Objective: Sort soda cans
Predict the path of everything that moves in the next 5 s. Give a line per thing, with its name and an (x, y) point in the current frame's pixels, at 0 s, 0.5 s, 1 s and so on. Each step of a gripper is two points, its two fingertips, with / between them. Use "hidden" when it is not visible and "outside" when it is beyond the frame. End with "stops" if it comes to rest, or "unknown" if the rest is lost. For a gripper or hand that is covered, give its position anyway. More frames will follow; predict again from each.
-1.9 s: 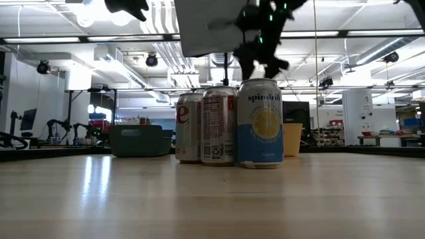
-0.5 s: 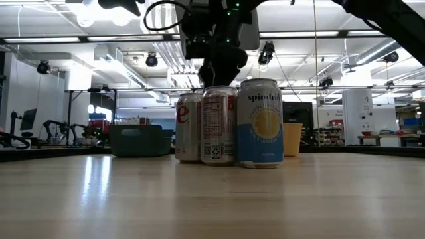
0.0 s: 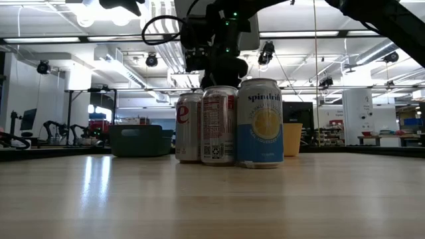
red soda can: hidden hidden hidden (217, 90) (246, 71) (273, 84) (274, 116) (274, 130) stops
robot's left gripper: (141, 16)/(143, 5) (141, 16)/(143, 6) (141, 16)/(143, 6) (143, 16)/(144, 5) (144, 13)/(145, 5) (142, 38)/(142, 33) (150, 28)/(149, 23) (146, 27)/(146, 22) (146, 27)/(146, 21) (155, 29)/(154, 21) (173, 51)/(166, 37)
robot's right gripper: (217, 112)/(209, 115) (216, 118)/(209, 121) (214, 117)/(209, 120) (212, 79)/(214, 86) (239, 57)/(249, 62) (266, 76)/(284, 75) (262, 110)/(281, 108) (263, 120)/(284, 118) (262, 114)/(284, 113) (259, 68)/(280, 72) (256, 38)/(275, 47)

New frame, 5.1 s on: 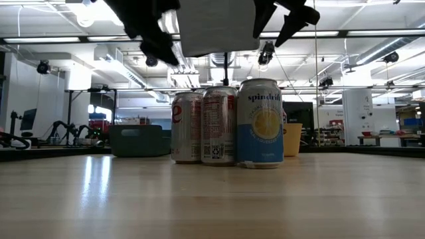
silver Diet Coke can: (188, 127) (188, 127) (189, 127) (190, 127) (184, 118) (160, 98) (138, 98) (138, 119) (138, 129) stops
robot's left gripper: (177, 67)/(169, 52) (189, 86)/(183, 74) (190, 111)/(185, 105) (196, 128)/(192, 126) (198, 126)/(197, 124) (156, 89)/(163, 88) (135, 97)/(147, 97) (136, 121)/(150, 120) (135, 128)/(151, 128) stops

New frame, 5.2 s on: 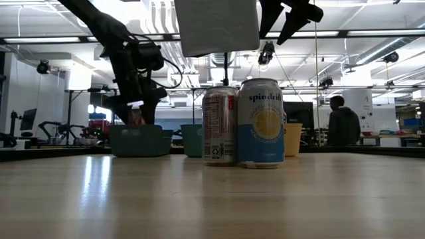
silver Diet Coke can: (220, 126) (220, 126) (220, 126) (220, 126) (220, 126) (221, 126) (224, 126) (227, 125) (231, 119) (206, 86) (172, 76)
blue and white Spindrift can: (261, 123) (261, 123) (261, 123) (261, 123) (261, 123) (261, 123) (264, 123) (267, 123) (275, 122) stops
robot's left gripper: (133, 130)/(150, 129) (134, 121)/(151, 120) (144, 91)/(159, 88) (155, 69)/(148, 60) (177, 87)/(167, 76) (205, 110)/(197, 102) (227, 116)/(220, 109) (235, 122)/(234, 114) (242, 122)/(245, 114) (223, 93)/(226, 84) (169, 66)/(182, 63)
robot's right gripper: (262, 38)/(278, 44) (262, 38)/(278, 44) (263, 39)/(279, 44) (273, 43)/(290, 47) (273, 42)/(290, 46) stops

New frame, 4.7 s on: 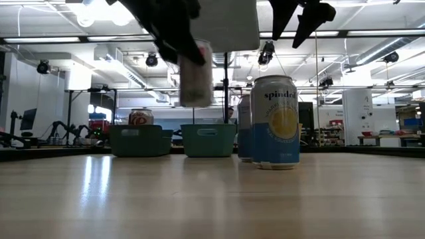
silver Diet Coke can: (196, 73) (156, 78) (153, 98) (150, 118) (151, 125) (149, 129) stops
robot's left gripper: (200, 73)/(203, 66) (152, 75)/(168, 74) (149, 95)/(166, 96) (142, 110)/(161, 111) (143, 117)/(162, 116) (143, 122)/(162, 121) stops

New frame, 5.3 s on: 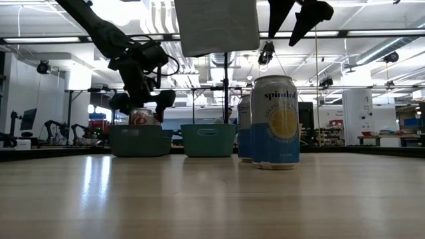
blue and white Spindrift can: (254, 128) (254, 128) (254, 128) (254, 128) (254, 128) (254, 128) (254, 128) (255, 128) (255, 128) (256, 128) (228, 72)
robot's left gripper: (141, 122)/(161, 122) (140, 120)/(160, 119) (145, 112)/(163, 111) (154, 77)/(171, 77) (147, 40)/(163, 35) (137, 44)/(153, 37) (137, 44)/(152, 36) (137, 46)/(151, 37) (137, 45)/(151, 37) (135, 46)/(149, 39) (130, 37)/(143, 26)
robot's right gripper: (271, 37)/(290, 45) (271, 37)/(290, 45) (271, 37)/(289, 45) (272, 34)/(290, 43) (261, 70)/(288, 75) (240, 82)/(270, 89) (239, 104)/(270, 106) (236, 112)/(264, 115) (240, 126)/(268, 126) (241, 126)/(266, 127) (214, 67)/(236, 75)

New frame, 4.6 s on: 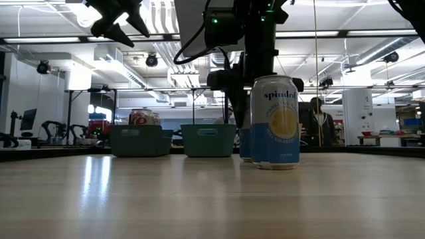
blue and white Spindrift can: (256, 128) (221, 58) (215, 76) (213, 93) (213, 111) (213, 128) (212, 132) stops
robot's left gripper: (135, 46)/(149, 38) (129, 36)/(142, 25) (132, 36)/(145, 23) (135, 41)/(149, 28) (141, 49)/(156, 37) (143, 51)/(158, 40) (145, 50)/(159, 39) (145, 47)/(159, 36) (163, 26)/(171, 7) outside outside
robot's right gripper: (241, 125)/(265, 126) (208, 57)/(230, 66) (204, 69)/(221, 77) (200, 99)/(214, 101) (201, 117)/(215, 117) (202, 126)/(215, 125) (202, 126)/(218, 125) (198, 102)/(216, 103) (207, 63)/(226, 65) (247, 54)/(267, 54) (282, 40)/(301, 42)

